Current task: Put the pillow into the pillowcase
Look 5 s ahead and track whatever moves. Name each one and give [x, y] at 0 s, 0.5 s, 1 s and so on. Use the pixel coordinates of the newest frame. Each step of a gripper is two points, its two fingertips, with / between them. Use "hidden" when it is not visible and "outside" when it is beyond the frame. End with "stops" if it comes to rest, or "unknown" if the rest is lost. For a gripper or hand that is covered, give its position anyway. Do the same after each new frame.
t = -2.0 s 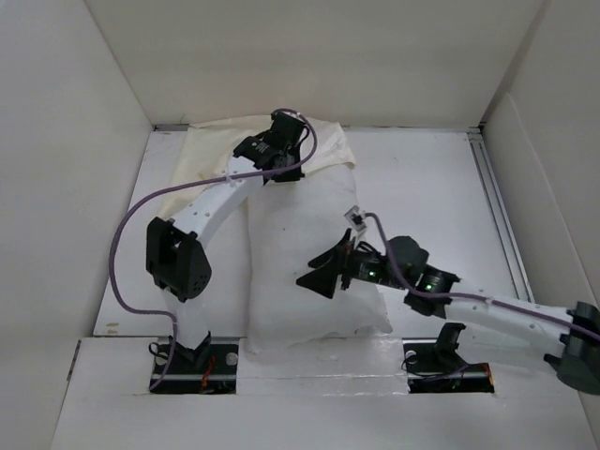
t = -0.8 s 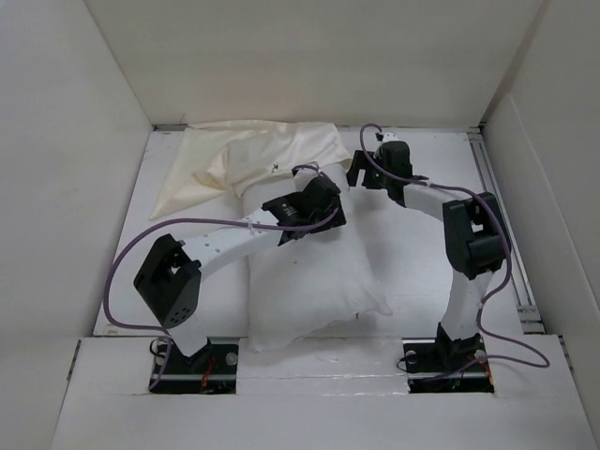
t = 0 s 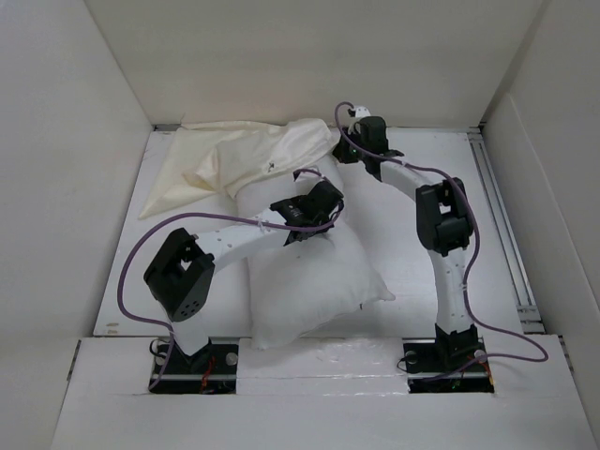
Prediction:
white pillow: [302, 240] [300, 234] [295, 234] [292, 230] [288, 224] [288, 223] [292, 226] [300, 231] [296, 207] [320, 215] [316, 213]
cream pillowcase: [238, 160] [258, 154] [296, 155] [332, 166] [355, 181] [357, 181] [362, 186] [368, 189] [359, 225] [367, 261] [368, 261]
robot's left gripper: [319, 223]/[320, 223] [322, 213]/[324, 213] [321, 220]/[322, 220] [300, 228]/[301, 227] [245, 204]/[276, 183] [222, 191]/[252, 174] [274, 192]/[275, 191] [284, 188]/[285, 187] [282, 158]/[283, 158] [245, 176]/[270, 157] [165, 185]/[186, 157]
robot's right gripper: [334, 153]/[334, 153] [338, 202]/[338, 202] [335, 221]/[335, 221] [312, 250]/[312, 250] [338, 249]/[349, 249] [321, 235]/[349, 225] [319, 190]/[350, 180] [316, 183]/[316, 183] [278, 194]/[278, 194] [306, 190]/[309, 189] [302, 192]/[331, 183]

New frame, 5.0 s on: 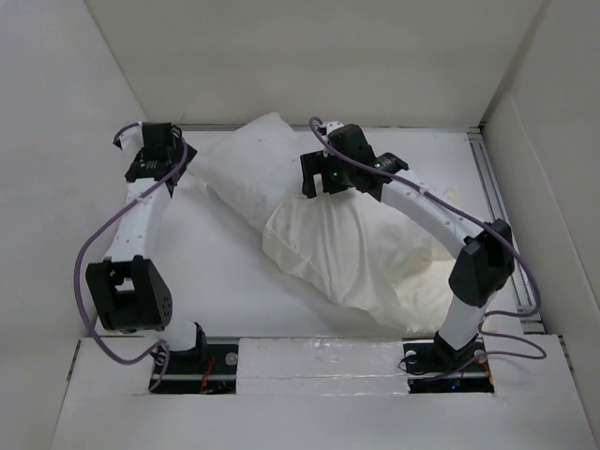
white pillow: [316, 213] [321, 213] [317, 203] [314, 197] [332, 205] [332, 205] [338, 207] [338, 213] [337, 220] [337, 225] [334, 224]
cream pillowcase: [367, 261] [369, 256] [377, 236] [389, 214] [416, 199] [416, 199] [424, 199] [425, 201] [426, 203] [427, 204] [418, 199]
robot's left gripper: [166, 184]/[187, 156] [207, 166]/[224, 145] [253, 158]/[254, 158] [283, 180]/[283, 180] [271, 245]/[296, 238] [225, 232]/[253, 212] [225, 219]/[246, 198] [264, 200]/[265, 199] [259, 203]/[260, 204] [261, 219]/[263, 219] [264, 220]/[266, 220]
robot's right gripper: [303, 191]/[331, 183] [320, 196]/[350, 190] [322, 185]/[325, 184] [315, 175]/[315, 174] [324, 187]/[352, 174] [328, 161]/[361, 150] [316, 182]/[345, 169] [310, 193]/[337, 179] [313, 155]/[347, 143] [346, 181]/[373, 174] [329, 175]/[329, 175]

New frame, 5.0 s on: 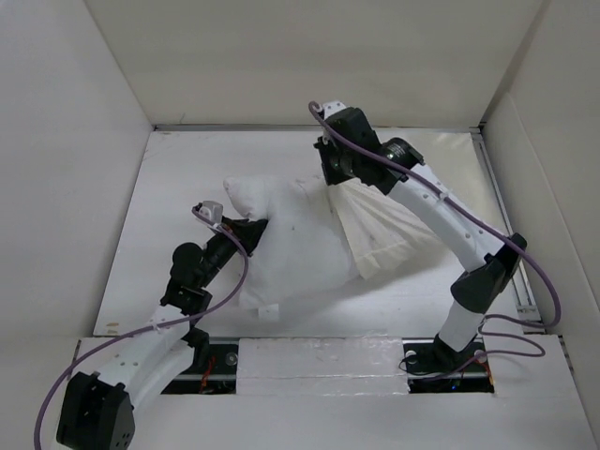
white pillow: [334, 224] [312, 200] [323, 206] [341, 219] [342, 219] [343, 219] [343, 219] [324, 214] [314, 195] [351, 142] [341, 240]
cream pillowcase: [417, 199] [361, 169] [381, 180] [414, 204] [414, 204] [414, 204] [414, 204] [378, 188] [343, 157] [399, 107] [403, 243]
robot's left gripper: [265, 219]/[266, 220] [265, 213]/[266, 213] [268, 218]/[269, 219] [276, 225]/[277, 226] [278, 227]/[279, 228] [279, 227]/[281, 228] [279, 227]/[281, 228] [280, 225]/[282, 226] [280, 223]/[282, 225] [284, 205]/[285, 206] [260, 220]/[261, 221]
robot's right gripper: [323, 173]/[323, 173] [283, 204]/[283, 204] [307, 230]/[333, 217] [352, 166]/[381, 162] [350, 178]/[361, 174] [345, 176]/[369, 169] [354, 178]/[354, 178] [312, 175]/[312, 175] [279, 184]/[279, 184] [302, 191]/[302, 191] [304, 228]/[305, 226]

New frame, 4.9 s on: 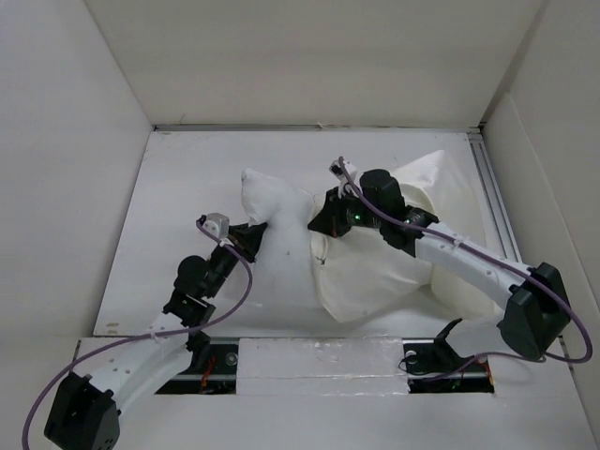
white pillow: [341, 241] [339, 237] [337, 232] [328, 199] [339, 212] [370, 243] [371, 254] [338, 188] [341, 156] [370, 241] [373, 255]
cream pillowcase: [403, 244] [403, 238] [403, 232] [388, 209] [403, 211] [428, 247] [422, 261] [389, 212] [389, 161] [425, 251] [430, 265]
robot's left gripper: [263, 221]/[265, 221] [256, 211]/[258, 211] [256, 207]/[258, 207] [269, 167]/[270, 167] [258, 193]/[260, 194] [276, 240]/[277, 241] [271, 237]/[272, 238] [276, 135]/[278, 135] [270, 149]/[271, 150] [270, 235]/[286, 251] [254, 236]/[273, 252]
robot's right gripper: [307, 228]/[307, 228] [299, 203]/[323, 188] [360, 179]/[395, 177] [327, 168]/[327, 168] [348, 192]/[348, 192] [365, 261]/[365, 260] [343, 278]/[343, 278] [325, 144]/[325, 144] [345, 155]/[345, 155] [326, 310]/[334, 300] [324, 333]/[347, 321]

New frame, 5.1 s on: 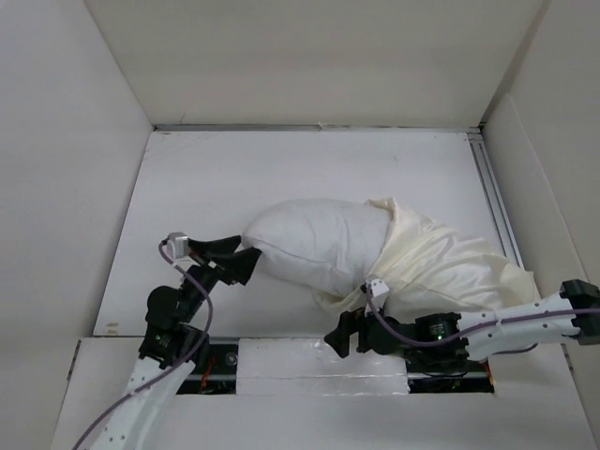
white pillow: [373, 258] [367, 258] [377, 234] [333, 193] [316, 181] [317, 183] [317, 183] [317, 184] [315, 194] [328, 190] [327, 191]
cream pillowcase: [431, 267] [423, 271] [452, 248] [396, 182] [381, 165] [386, 169] [386, 169] [387, 173] [393, 204] [411, 192] [409, 193]
robot's left gripper: [242, 236]/[262, 245] [229, 236]/[254, 223] [264, 235]/[290, 227] [255, 226]/[280, 216] [244, 234]/[271, 224] [245, 245]/[271, 235] [246, 243]/[272, 233] [247, 241]/[273, 231] [244, 235]/[272, 226] [249, 234]/[276, 225] [249, 233]/[277, 225]
robot's right gripper: [325, 341]/[348, 328] [318, 357]/[347, 342] [336, 309]/[365, 311] [300, 229]/[327, 225] [340, 276]/[369, 275] [347, 185]/[361, 184] [332, 192]/[350, 188] [333, 194]/[333, 194] [289, 222]/[296, 217] [292, 222]/[311, 209] [351, 179]/[375, 175]

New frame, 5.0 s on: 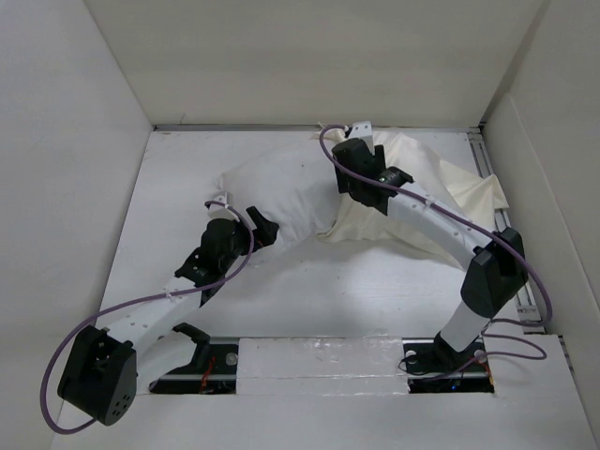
white pillow: [328, 190] [321, 195] [315, 199] [318, 199] [322, 196] [325, 195] [330, 195] [336, 195] [323, 199] [305, 209] [313, 223]
cream pillowcase: [411, 192] [397, 203] [384, 213] [387, 210] [395, 203] [398, 199] [402, 198] [408, 197] [389, 196] [363, 208] [371, 227]
robot's left gripper: [249, 233]/[277, 225] [251, 233]/[278, 225] [253, 235]/[280, 228] [252, 242]/[279, 235] [224, 212]/[252, 195] [198, 204]/[220, 182] [246, 197]/[251, 192] [253, 192]/[253, 192] [257, 191]/[258, 190] [251, 171]/[252, 171] [247, 208]/[248, 208]
robot's right gripper: [350, 178]/[374, 174] [343, 180]/[343, 180] [270, 223]/[270, 223] [273, 228]/[287, 204] [347, 189]/[380, 183] [318, 144]/[353, 139] [299, 152]/[330, 143] [329, 151]/[337, 149] [276, 171]/[276, 171] [245, 182]/[245, 182] [262, 203]/[286, 193]

